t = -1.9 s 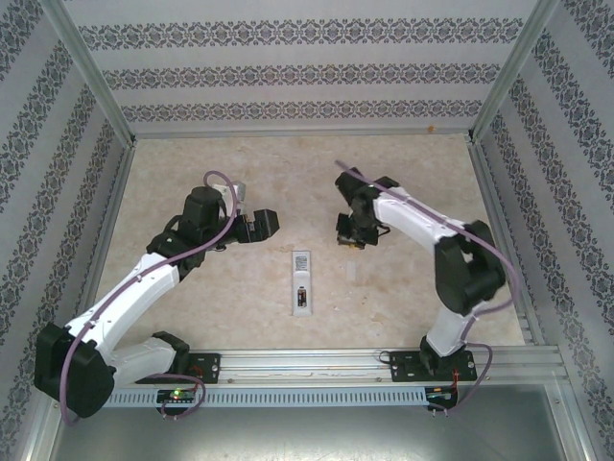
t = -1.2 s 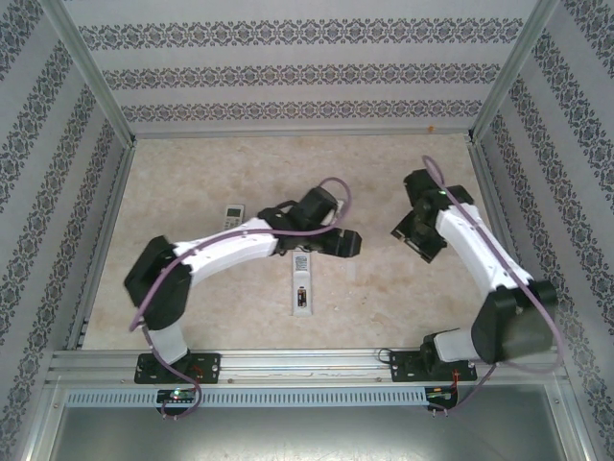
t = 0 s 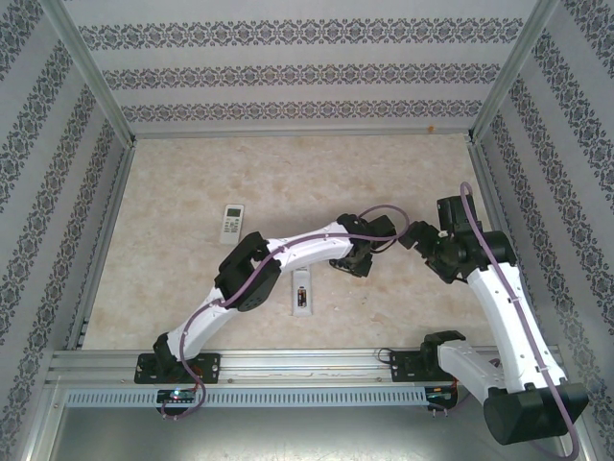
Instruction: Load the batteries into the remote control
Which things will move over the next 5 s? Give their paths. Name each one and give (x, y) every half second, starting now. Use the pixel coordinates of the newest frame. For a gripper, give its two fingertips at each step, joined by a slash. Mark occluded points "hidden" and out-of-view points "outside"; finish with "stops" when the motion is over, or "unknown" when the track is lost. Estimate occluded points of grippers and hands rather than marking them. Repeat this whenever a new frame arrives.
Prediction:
robot's left gripper: (345, 268)/(353, 271) (334, 279)/(338, 285) (339, 286)/(330, 303) (317, 208)/(333, 245) (240, 219)/(271, 214) (237, 221)/(268, 214) (234, 223)/(265, 216) (233, 222)/(264, 216) (230, 224)/(261, 215) (222, 233)/(253, 224) (220, 234)/(252, 227)
robot's right gripper: (407, 241)/(434, 265) (421, 233)/(450, 257) (424, 233)/(458, 255) (392, 225)/(426, 224) (335, 309)/(342, 276) (329, 310)/(329, 284) (328, 301)/(328, 288) (331, 293)/(332, 284) (316, 278)/(324, 274) (295, 289)/(304, 288) (296, 292)/(305, 292)

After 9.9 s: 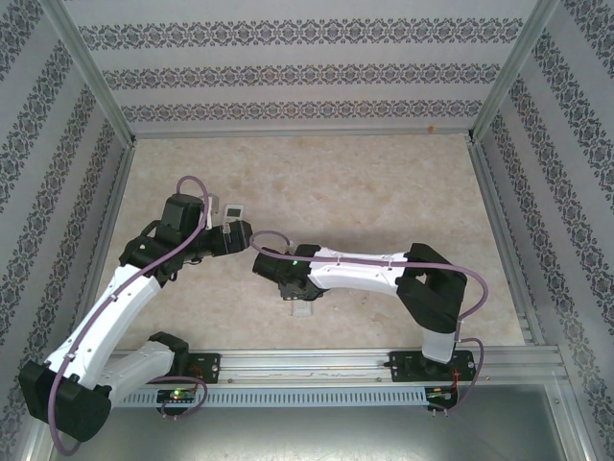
long white remote control: (302, 283) (302, 283) (302, 283) (302, 283) (302, 283) (302, 283) (302, 283) (302, 283) (302, 283) (300, 283) (293, 264)
small white battery cover: (302, 300) (302, 300) (302, 300) (302, 300) (302, 300) (302, 300) (302, 300) (302, 300) (302, 300) (300, 300) (294, 282)
robot's left gripper: (217, 240)/(249, 234) (217, 241)/(249, 235) (217, 241)/(249, 235) (216, 242)/(248, 236) (216, 243)/(248, 237) (216, 243)/(248, 238) (216, 243)/(248, 238) (216, 243)/(248, 238) (216, 243)/(248, 238) (217, 243)/(248, 238) (242, 245)/(265, 233)
robot's right gripper: (298, 288)/(304, 288) (298, 292)/(304, 292) (300, 294)/(307, 294) (300, 291)/(307, 291) (305, 303)/(307, 303) (304, 297)/(307, 297) (300, 287)/(302, 287) (298, 278)/(300, 278) (292, 288)/(311, 287) (292, 293)/(310, 292) (292, 275)/(306, 275)

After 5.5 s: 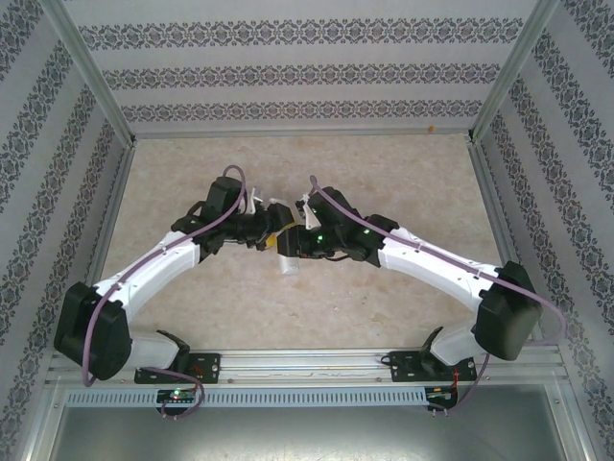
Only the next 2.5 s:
long white remote control: (285, 237) (274, 224) (262, 219) hidden (263, 218) (263, 218)
small white battery cover: (288, 258) (278, 243) hidden hidden hidden hidden
robot's left gripper: (283, 235)/(296, 221) (284, 222)/(289, 218) (250, 215)/(257, 215) (263, 208)/(269, 211) (262, 197)/(287, 206) (168, 237)/(205, 232)
robot's right gripper: (279, 247)/(290, 248) (275, 234)/(290, 236) (332, 228)/(352, 235) (359, 233)/(377, 244) (377, 228)/(398, 242) (408, 235)/(439, 243)

